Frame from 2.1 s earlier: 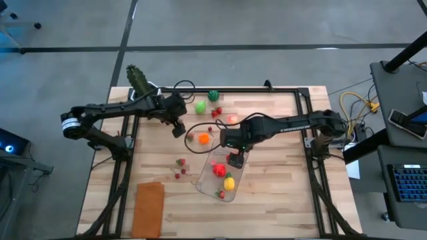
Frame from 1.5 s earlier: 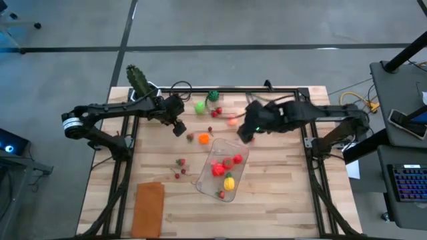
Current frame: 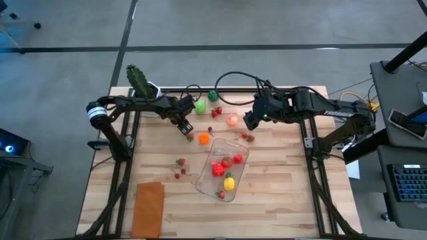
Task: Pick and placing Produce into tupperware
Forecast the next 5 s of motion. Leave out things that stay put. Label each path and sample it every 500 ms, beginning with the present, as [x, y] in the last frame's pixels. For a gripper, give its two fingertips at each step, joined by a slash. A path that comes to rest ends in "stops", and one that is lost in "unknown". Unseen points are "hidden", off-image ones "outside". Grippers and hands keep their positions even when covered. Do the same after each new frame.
strawberry: hidden hidden hidden [215, 152] [228, 165] [233, 168] stops
robot's left gripper: [180, 120]/[183, 124] [189, 113]/[192, 117] [198, 125]/[200, 129] [215, 152]/[217, 156] [227, 164]/[230, 170] [214, 158]/[217, 169] [182, 152]/[184, 164] [175, 155]/[182, 164] [178, 155]/[185, 164] [179, 157]/[185, 164] [177, 160]/[183, 166]
robot's right gripper: [247, 113]/[261, 103] [246, 110]/[262, 102] [255, 113]/[269, 104] [267, 126]/[277, 113] [268, 130]/[278, 116] [271, 130]/[281, 116] [269, 134]/[281, 121] [269, 137]/[282, 125] stops

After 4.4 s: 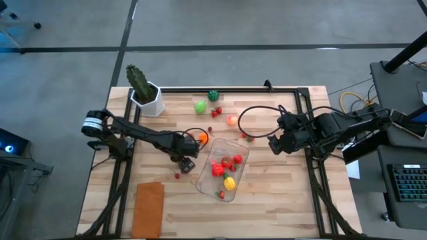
strawberry: hidden hidden hidden [207, 147] [225, 168] [227, 171] stops
robot's left gripper: [179, 157]/[185, 164] [177, 160]/[183, 166] [181, 161]/[184, 164] [206, 148]/[209, 152] [229, 168]/[230, 173] [224, 166]/[230, 173] [209, 157]/[216, 167] [191, 129]/[199, 139] [184, 133]/[191, 142] [182, 135]/[190, 144] [183, 137]/[192, 145]
robot's right gripper: [268, 137]/[281, 126] [268, 137]/[281, 125] [268, 137]/[281, 125] [268, 136]/[281, 125] [269, 138]/[280, 125] [268, 139]/[279, 125] [258, 140]/[269, 129] [257, 132]/[270, 125] [250, 141]/[258, 130] [251, 143]/[256, 134] [246, 139]/[250, 132]

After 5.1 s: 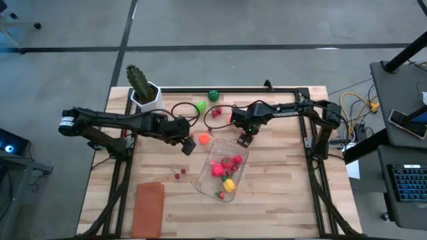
small red berry: hidden [244, 135] [239, 133] [232, 131] hidden hidden hidden hidden [231, 130] stops
robot's right gripper: [246, 139]/[250, 132] [250, 140]/[252, 134] [250, 138]/[251, 135] [247, 131]/[248, 129] [238, 129]/[243, 120] [236, 132]/[241, 124] [235, 133]/[239, 126] [237, 132]/[239, 128] [237, 129]/[239, 124] [227, 145]/[228, 140] [231, 165]/[232, 160]

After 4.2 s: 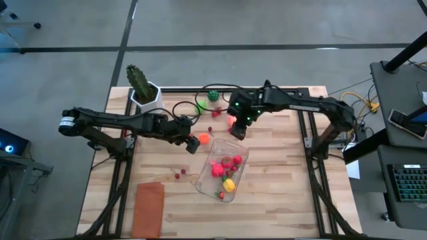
robot's left gripper: [190, 137]/[199, 143] [189, 140]/[198, 147] [188, 142]/[196, 151] [185, 151]/[190, 161] [174, 172]/[175, 185] [175, 172]/[176, 184] [177, 172]/[177, 180] [178, 170]/[179, 177] [180, 170]/[181, 173] [186, 160]/[186, 163] [221, 167]/[221, 170]
robot's right gripper: [232, 131]/[234, 126] [228, 155]/[228, 150] [230, 167]/[232, 162] [225, 157]/[232, 145] [227, 143]/[234, 128] [228, 142]/[233, 127] [228, 142]/[233, 127] [229, 141]/[233, 127] [229, 141]/[233, 126] [229, 134]/[235, 119] [253, 119]/[260, 105]

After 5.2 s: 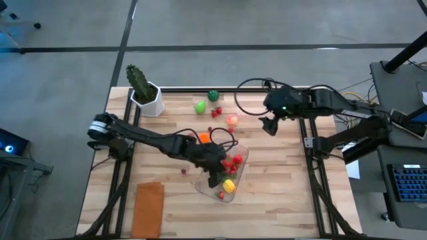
peach: [232, 119] [232, 119] [232, 119] [232, 119] hidden [232, 119] [232, 119] [232, 119] [231, 118] [231, 125] [234, 155]
robot's left gripper: [226, 170]/[227, 174] [202, 164]/[205, 172] [182, 160]/[183, 167] [180, 160]/[182, 167] [173, 154]/[176, 161] [168, 153]/[171, 159] [167, 152]/[170, 158] [168, 152]/[171, 159] [168, 152]/[171, 159] [171, 153]/[174, 159] [171, 155]/[175, 160]
robot's right gripper: [259, 118]/[266, 104] [267, 121]/[274, 108] [267, 122]/[274, 108] [256, 121]/[265, 110] [235, 120]/[243, 110] [228, 121]/[236, 112] [228, 126]/[236, 118] [227, 124]/[235, 117] [229, 123]/[235, 118] [229, 132]/[231, 125] [237, 161]/[234, 152]

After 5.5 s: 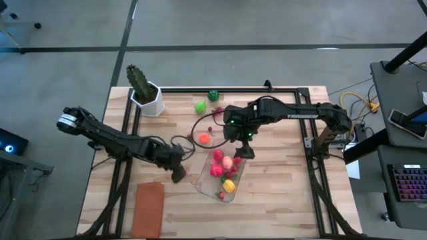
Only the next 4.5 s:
dark cherry: hidden [183, 173] hidden hidden hidden hidden hidden [209, 181] stops
robot's left gripper: [181, 165]/[185, 172] [184, 166]/[184, 176] [184, 167]/[183, 176] [185, 170]/[184, 174] [186, 168]/[186, 171] [209, 171]/[208, 174] [221, 182]/[222, 187] [192, 171]/[192, 177] [193, 176]/[193, 182] [198, 178]/[198, 186]
robot's right gripper: [235, 157]/[232, 143] [238, 139]/[237, 123] [238, 129]/[238, 115] [236, 128]/[237, 113] [236, 127]/[237, 113] [246, 115]/[249, 100] [255, 116]/[259, 101] [256, 119]/[259, 104] [259, 106]/[265, 91] [260, 101]/[267, 88]

